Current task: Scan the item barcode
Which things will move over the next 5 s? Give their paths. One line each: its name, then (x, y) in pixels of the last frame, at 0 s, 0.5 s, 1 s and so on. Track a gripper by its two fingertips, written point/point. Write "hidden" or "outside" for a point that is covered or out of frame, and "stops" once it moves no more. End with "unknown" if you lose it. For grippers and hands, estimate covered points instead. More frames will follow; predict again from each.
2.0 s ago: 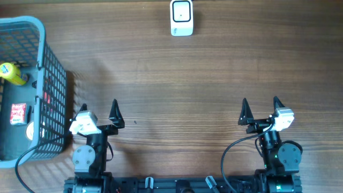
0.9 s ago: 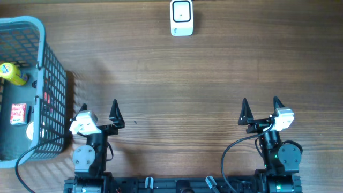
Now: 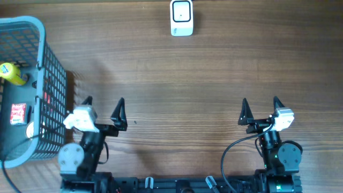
robot's left gripper: (93, 97)/(121, 99) (91, 66)/(122, 64) (48, 68)/(83, 53) outside outside outside outside/(3, 61) outside/(14, 61) outside/(16, 64) (2, 81)/(18, 63) (10, 81)/(21, 69)

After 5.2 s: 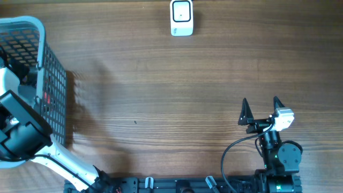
robot's left gripper: (10, 80)/(20, 70) outside/(7, 63) outside outside (68, 10)/(84, 3) (107, 28)/(121, 21) (124, 48)/(135, 39) (133, 68)/(141, 59) (141, 74)/(148, 64) (143, 79)/(152, 69) (139, 85)/(153, 67)

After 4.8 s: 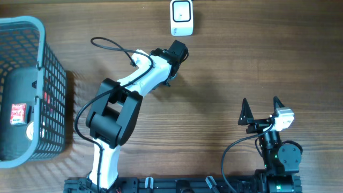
robot's left gripper: (141, 82)/(153, 68) (138, 86)/(153, 69) (143, 69)/(167, 56) outside/(27, 5) outside (11, 107)/(15, 80) (27, 120)/(30, 95) (28, 125)/(32, 100) (26, 128)/(30, 103) (15, 128)/(20, 103) (20, 129)/(24, 105)

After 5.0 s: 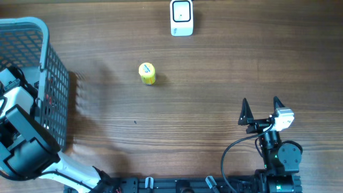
small red packet: hidden hidden hidden hidden (26, 62) (121, 56) hidden hidden (166, 87) stops
robot's left gripper: (20, 129)/(24, 105) (20, 123)/(22, 106) (22, 121)/(24, 107) outside (23, 62)/(27, 45) (128, 73)/(143, 65) (157, 92)/(179, 93) (145, 64)/(176, 64) (9, 62)/(48, 36) outside (12, 136)/(8, 107)

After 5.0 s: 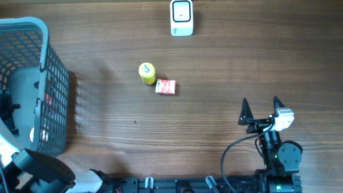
round tin can: (39, 135) hidden hidden hidden hidden (31, 114) (21, 104) (6, 91) (13, 66) (42, 34) (122, 36)
robot's left gripper: (12, 136)/(8, 107) (40, 149)/(37, 124) (45, 152)/(41, 128) (42, 149)/(39, 132) (42, 146)/(39, 129) (33, 131)/(27, 113) (16, 118)/(9, 98) outside outside (38, 33)/(37, 22) (117, 38)/(128, 30)

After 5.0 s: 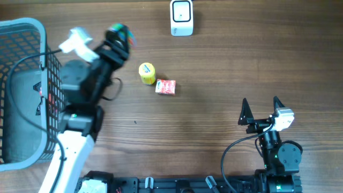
round tin can: (122, 36) (168, 72) hidden hidden hidden hidden hidden hidden (146, 109) stops
robot's left gripper: (117, 38)/(128, 30) (159, 70)/(178, 68) (156, 84)/(171, 78) (154, 105)/(165, 93) (145, 118)/(152, 103) (139, 121)/(143, 97) (135, 117)/(147, 96) (132, 99)/(156, 87) (54, 60)/(87, 41) outside outside/(18, 63)

